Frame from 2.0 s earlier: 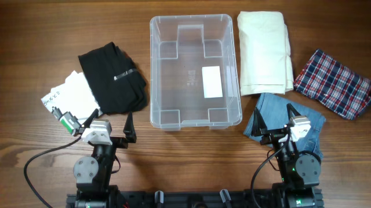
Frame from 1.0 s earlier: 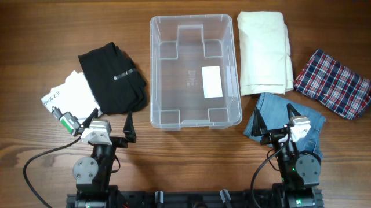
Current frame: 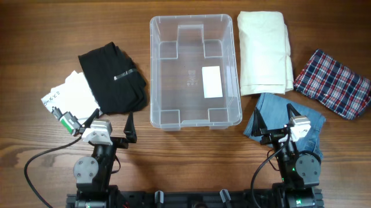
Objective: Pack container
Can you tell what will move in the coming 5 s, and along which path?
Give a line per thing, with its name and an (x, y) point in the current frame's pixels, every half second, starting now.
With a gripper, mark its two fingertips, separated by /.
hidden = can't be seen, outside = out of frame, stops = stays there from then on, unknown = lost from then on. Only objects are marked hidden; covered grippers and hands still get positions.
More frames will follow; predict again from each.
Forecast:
robot's right gripper: (256, 109)/(286, 105) (256, 109)/(286, 105) (257, 108)/(285, 105) (271, 110)/(302, 115) (258, 107)/(289, 113) (315, 116)/(336, 142) (316, 127)/(328, 155) (305, 132)/(317, 157) (304, 132)/(316, 154) (302, 131)/(309, 143) (300, 135)/(301, 137)

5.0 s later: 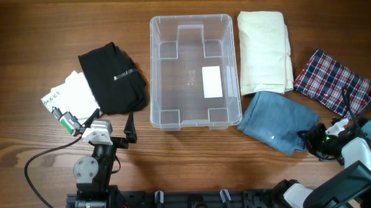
folded blue jeans: (278, 122) (290, 114) (257, 71) (214, 31) (186, 35) (185, 44) (185, 48) (190, 58) stops
robot's right gripper: (300, 135)/(301, 137) (312, 121)/(313, 123) (323, 81)/(326, 83) (240, 26)/(243, 25) (207, 35)/(210, 37) (204, 43)/(208, 44) (197, 41)/(214, 46) (205, 27)/(228, 27) (304, 52)/(330, 70) outside (364, 88)/outside

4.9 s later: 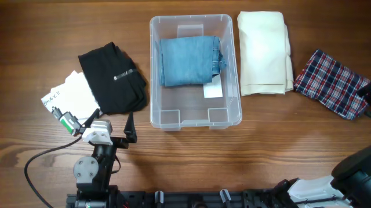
folded plaid garment: (334, 84) (334, 84) (333, 83) (351, 80) (309, 50) (200, 64) (194, 88) (194, 92) (194, 94) (194, 97) (195, 99)
robot's right gripper: (365, 90)/outside (352, 90)/(370, 109) (348, 93)/(350, 98) outside (341, 46)/(344, 49) (219, 56)/(223, 56) (203, 78)/(208, 80) (203, 82)/(207, 84) (195, 85)/(211, 88) (196, 83)/(221, 79) (206, 76)/(222, 73)

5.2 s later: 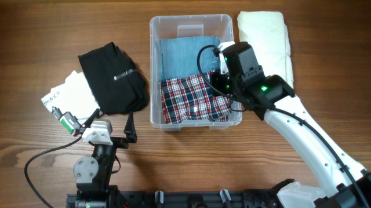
robot's left gripper: (99, 109)/(130, 111) (99, 109)/(130, 111) (99, 109)/(130, 111) (99, 109)/(130, 111) (99, 109)/(130, 111) (99, 109)/(130, 111) (99, 109)/(130, 111) (99, 109)/(130, 111) (95, 112)/(122, 107) (88, 69)/(118, 58) (88, 70)/(115, 59)
robot's right gripper: (214, 76)/(214, 76) (220, 85)/(220, 85) (219, 95)/(219, 94) (211, 95)/(211, 95) (216, 71)/(216, 71) (213, 80)/(214, 80) (281, 60)/(314, 72) (297, 61)/(329, 76) stops

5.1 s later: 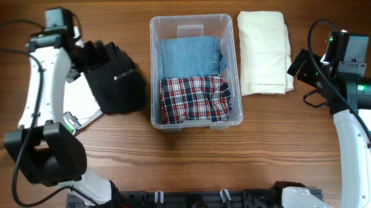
folded black garment: (114, 79) (114, 79) (114, 79) (114, 79) (114, 79) (114, 79) (115, 79) (115, 79) (112, 75) (108, 35) (181, 36)
white printed shirt: (72, 102) (72, 102) (72, 102) (70, 104) (67, 105) stops
robot's left gripper: (82, 73)/(107, 58) (91, 91)/(111, 74) (94, 97)/(114, 81) (84, 101)/(103, 83) (89, 90)/(107, 74) (91, 86)/(110, 71) (93, 91)/(112, 75) (100, 89)/(108, 82) (100, 78)/(101, 78) (99, 36)/(100, 35) (169, 32)/(170, 31)

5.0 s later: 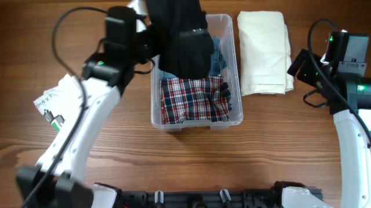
folded black garment: (181, 36) (186, 47) (191, 57) stops
robot's left gripper: (169, 32)/(170, 31) (187, 50)/(187, 50) (170, 63)/(187, 54) (159, 52)/(181, 45) (82, 82)/(107, 62) (50, 122)/(67, 95) (48, 137)/(61, 110) (51, 136)/(63, 110) (58, 139)/(71, 114) (60, 134)/(70, 114) (66, 123)/(69, 118)

